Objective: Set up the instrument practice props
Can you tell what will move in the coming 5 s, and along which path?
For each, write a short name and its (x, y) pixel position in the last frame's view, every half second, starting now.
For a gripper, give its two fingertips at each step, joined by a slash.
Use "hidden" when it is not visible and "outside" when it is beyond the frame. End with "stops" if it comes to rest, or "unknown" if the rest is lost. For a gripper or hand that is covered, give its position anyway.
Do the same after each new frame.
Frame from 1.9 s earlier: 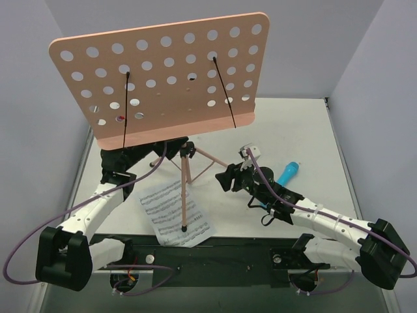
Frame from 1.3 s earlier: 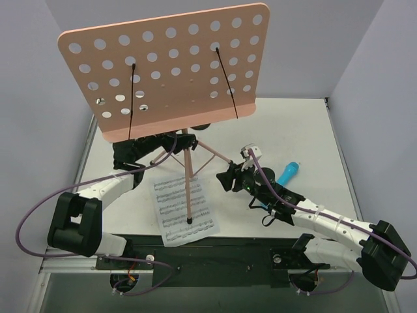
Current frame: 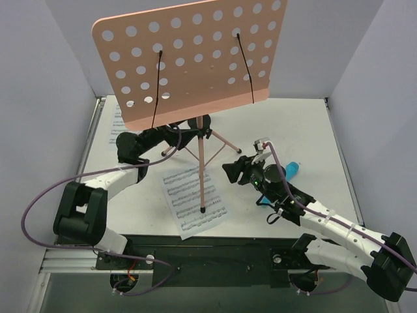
robot's left gripper: (191, 115)/(199, 130) (173, 132)/(187, 140) (174, 142)/(186, 147) (176, 142)/(187, 146) (178, 144)/(189, 148) stops
robot's right gripper: (224, 165)/(234, 162) (223, 143)/(230, 146) (212, 136)/(217, 139) (209, 133)/(210, 134) (210, 132)/(210, 134) (208, 125)/(206, 135) (224, 144)/(229, 148) (220, 158)/(228, 143) (214, 142)/(221, 128) (205, 142)/(209, 129) (203, 139)/(206, 130)

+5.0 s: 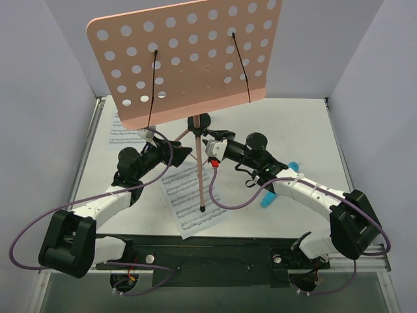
robot's right gripper: (203, 139)/(206, 130) (204, 133)/(205, 130) (204, 134)/(206, 131) (204, 133)/(207, 132) (204, 133)/(205, 135) (201, 126)/(200, 137) (205, 154)/(215, 148) (206, 154)/(209, 142) (205, 140)/(209, 129) (203, 136)/(207, 125) (201, 139)/(204, 128)

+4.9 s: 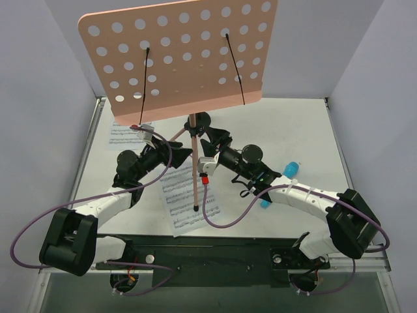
robot's left gripper: (181, 143)/(192, 149) (182, 143)/(192, 148) (182, 143)/(191, 148) (182, 143)/(191, 148) (182, 144)/(191, 148) (182, 144)/(191, 148) (181, 144)/(191, 149) (181, 144)/(191, 149) (176, 144)/(188, 149) (163, 157)/(178, 157) (153, 187)/(168, 178)
robot's right gripper: (201, 139)/(204, 127) (198, 139)/(200, 130) (200, 132)/(200, 129) (200, 134)/(202, 130) (202, 134)/(204, 131) (203, 134)/(205, 133) (203, 131)/(204, 134) (201, 130)/(201, 133) (227, 134)/(228, 149) (237, 159)/(251, 164) (204, 175)/(219, 166)

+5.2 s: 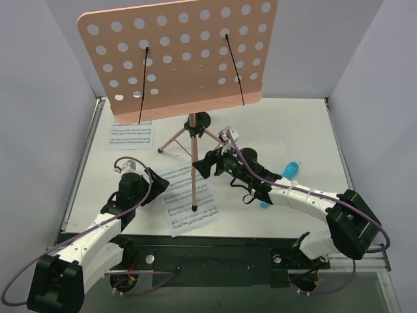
sheet music page: (188, 198) (188, 198) (188, 197) (188, 195) (189, 197) (192, 195) (192, 193) (194, 192) (195, 191) (194, 191) (191, 191)
robot's left gripper: (153, 192)/(168, 182) (153, 197)/(167, 185) (158, 192)/(171, 180) (167, 191)/(179, 181) (162, 192)/(175, 184) (172, 190)/(180, 186) (172, 191)/(181, 188) (171, 184)/(177, 183) (175, 183)/(175, 183) (172, 183)/(172, 183) (168, 185)/(168, 185)
robot's right gripper: (194, 163)/(208, 154) (186, 159)/(198, 152) (184, 161)/(193, 155) (183, 162)/(192, 156) (183, 163)/(192, 157) (183, 164)/(192, 158) (183, 164)/(192, 158) (183, 165)/(192, 159) (186, 162)/(189, 160) stops

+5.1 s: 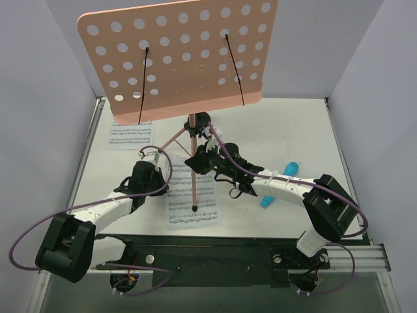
sheet music page: (191, 191) (175, 183) (159, 175) (144, 167) (159, 192) (178, 184) (193, 168) (189, 165) (189, 164) (193, 161) (202, 164)
robot's left gripper: (167, 186)/(167, 186) (162, 189)/(162, 189) (147, 186)/(147, 186) (119, 175)/(119, 175) (149, 186)/(149, 186) (160, 195)/(160, 195) (164, 174)/(164, 174) (163, 177)/(163, 177) (163, 180)/(163, 180) (166, 163)/(171, 179) (169, 159)/(173, 175)
robot's right gripper: (186, 161)/(188, 160) (186, 161)/(188, 160) (186, 161)/(188, 160) (185, 162)/(189, 160) (189, 174)/(200, 164) (207, 187)/(217, 167) (217, 196)/(223, 170) (213, 174)/(219, 156) (206, 170)/(208, 160) (218, 170)/(218, 168) (225, 177)/(225, 175)

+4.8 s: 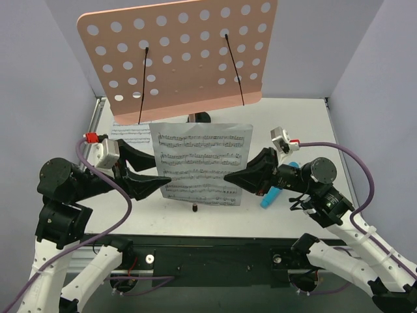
sheet music page: (201, 164) (203, 164) (206, 162) (219, 136) (226, 135) (232, 135) (235, 128) (234, 110) (239, 88) (259, 106) (251, 115)
robot's left gripper: (167, 159)/(172, 176) (173, 159)/(176, 174) (177, 165)/(177, 166) (178, 157)/(179, 167) (179, 157)/(180, 167) (178, 156)/(181, 165) (181, 138)/(185, 146) (186, 118)/(192, 126) (187, 111)/(193, 120) (196, 107)/(200, 118) (197, 126)/(198, 141)
robot's right gripper: (225, 176)/(225, 174) (226, 178)/(226, 176) (230, 169)/(231, 167) (239, 149)/(240, 149) (250, 142)/(250, 143) (247, 149)/(248, 149) (253, 143)/(255, 141) (262, 115)/(264, 112) (268, 96)/(270, 94) (297, 120)/(299, 116) (290, 124)/(291, 120)

